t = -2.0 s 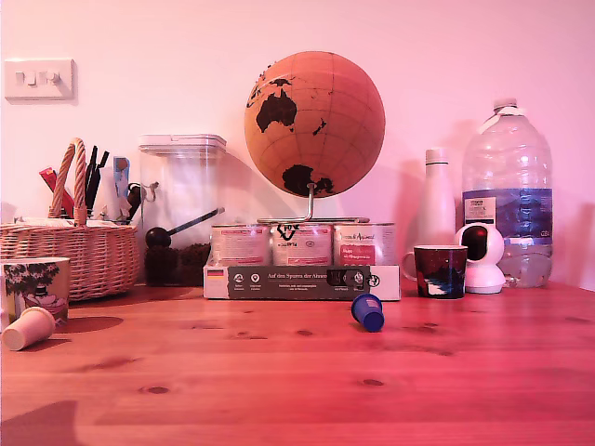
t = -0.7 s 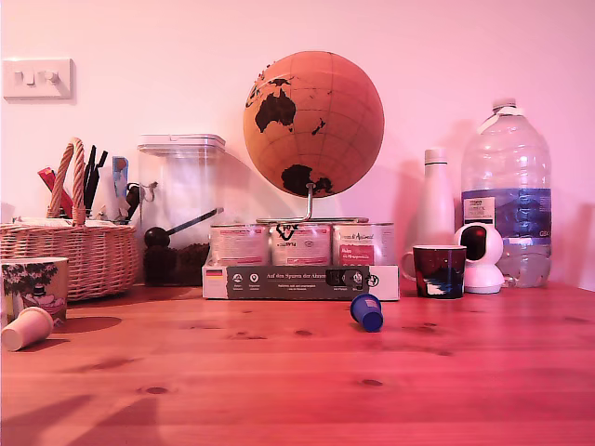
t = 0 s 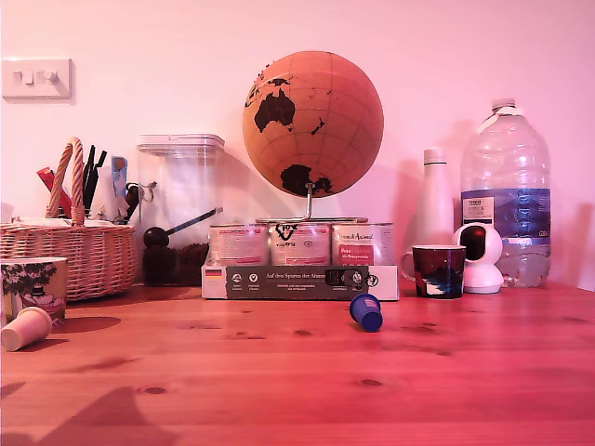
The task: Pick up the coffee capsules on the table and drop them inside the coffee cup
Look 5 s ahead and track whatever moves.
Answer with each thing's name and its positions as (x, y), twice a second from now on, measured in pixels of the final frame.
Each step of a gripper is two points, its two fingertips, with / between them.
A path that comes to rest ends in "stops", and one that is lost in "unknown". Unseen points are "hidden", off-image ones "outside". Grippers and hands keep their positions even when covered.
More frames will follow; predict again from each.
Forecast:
white coffee capsule: (28, 329) (28, 329) (28, 329) (28, 329) (28, 329) (27, 329) (26, 329) (27, 329) (44, 315) (54, 225) (35, 197)
gripper: outside outside outside outside/(4, 293) outside/(31, 313) outside/(48, 325) (12, 337)/(44, 333) (26, 334)/(52, 331) (51, 335)/(73, 329) (77, 231)/(95, 225) (16, 194)/(40, 192)

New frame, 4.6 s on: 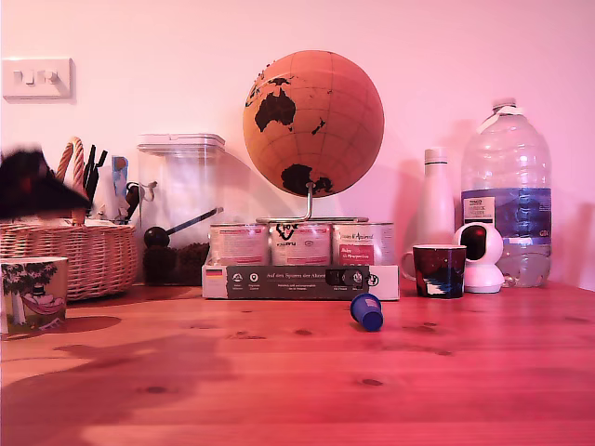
white coffee capsule: (56, 203) (29, 195) (9, 188) (15, 192) (22, 214) (16, 226) (13, 232) (14, 233) hidden hidden hidden
gripper: (69, 209)/(88, 204) (10, 197)/(35, 195) (7, 194)/(32, 192) (17, 194)/(41, 191) (25, 227)/(49, 222) (16, 243)/(41, 238) (11, 249)/(36, 243) (4, 250)/(44, 241) outside/(52, 240) (17, 228)/(44, 220) (73, 175)/(73, 175)

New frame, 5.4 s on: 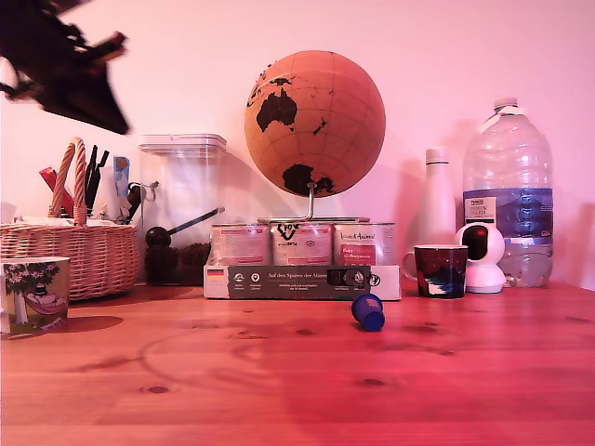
gripper: (124, 132)/(125, 132) (181, 172)/(181, 172) (255, 213)/(255, 213) (270, 233)/(271, 233) (263, 236)/(278, 231) (250, 231)/(294, 218) (261, 211)/(322, 194) (308, 226)/(376, 210) (322, 235)/(391, 215) (345, 265)/(414, 251) (330, 279)/(391, 258)

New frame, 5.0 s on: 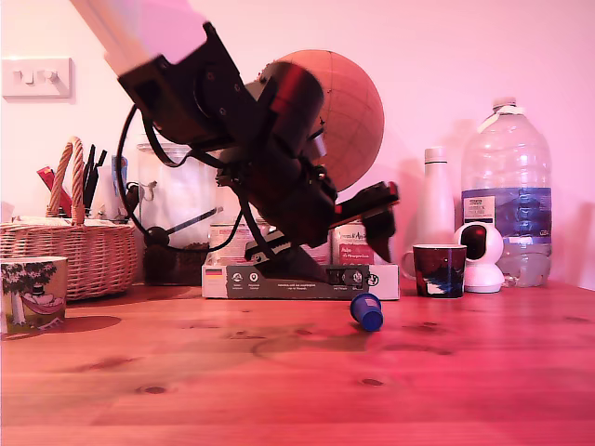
blue coffee capsule: (367, 312) (367, 312) (367, 312) (362, 313) (367, 314) (376, 315) (367, 293) (344, 250) (313, 225) (267, 225) (196, 219)
blue capsule lid: (365, 308) (365, 308) (365, 308) (363, 308) (373, 311) (385, 315) (390, 322) stops
gripper: (330, 279)/(391, 258) (346, 318)/(409, 300) (338, 323)/(388, 310) (347, 320)/(373, 313) (350, 320)/(368, 316) (362, 323)/(381, 319) (365, 277)/(382, 275) (340, 255)/(356, 254) (301, 206)/(316, 204) (258, 236)/(273, 234) (173, 241)/(188, 239)

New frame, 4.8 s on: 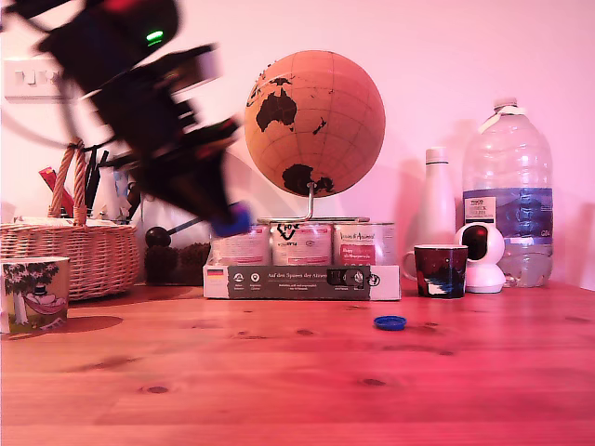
blue coffee capsule: (231, 219) (145, 219) (59, 218) (12, 222) (24, 232) (36, 243) hidden hidden hidden hidden hidden
gripper: (217, 222)/(232, 220) (107, 240)/(123, 239) (8, 221)/(27, 220) outside/(10, 215) (0, 216)/(20, 214) (21, 231)/(39, 229) (20, 260)/(38, 258) (19, 261)/(39, 258) (0, 263)/(56, 255) outside/(53, 241) (12, 169)/(41, 164)

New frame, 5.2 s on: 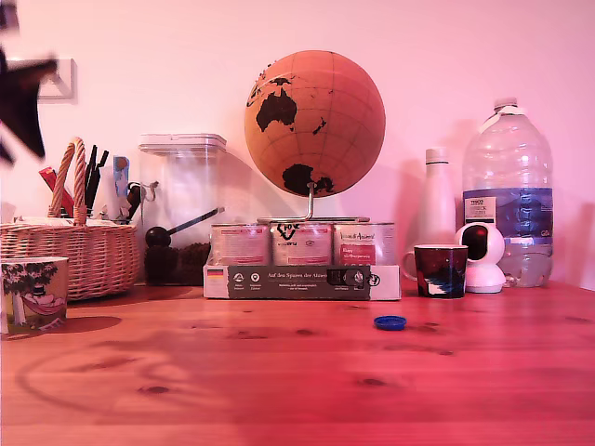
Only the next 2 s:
gripper: (25, 130)/(38, 127) (13, 72)/(14, 72) outside outside outside

